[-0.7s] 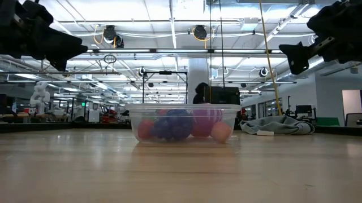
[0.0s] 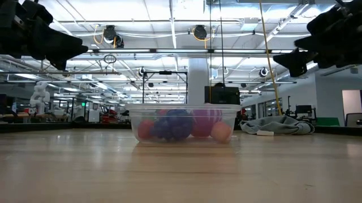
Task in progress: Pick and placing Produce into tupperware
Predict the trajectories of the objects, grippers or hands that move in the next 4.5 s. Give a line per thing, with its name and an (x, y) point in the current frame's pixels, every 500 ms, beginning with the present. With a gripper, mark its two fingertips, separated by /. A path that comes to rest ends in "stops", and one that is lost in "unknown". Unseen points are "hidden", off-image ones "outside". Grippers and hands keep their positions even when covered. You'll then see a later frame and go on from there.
robot's left gripper: (87, 49)/(81, 43) (88, 50)/(83, 44) (89, 50)/(85, 45) (85, 43)/(80, 38) (83, 35)/(77, 28) stops
robot's right gripper: (295, 41)/(276, 56) (283, 51)/(271, 63) (280, 45)/(269, 56) (288, 28)/(274, 41) stops

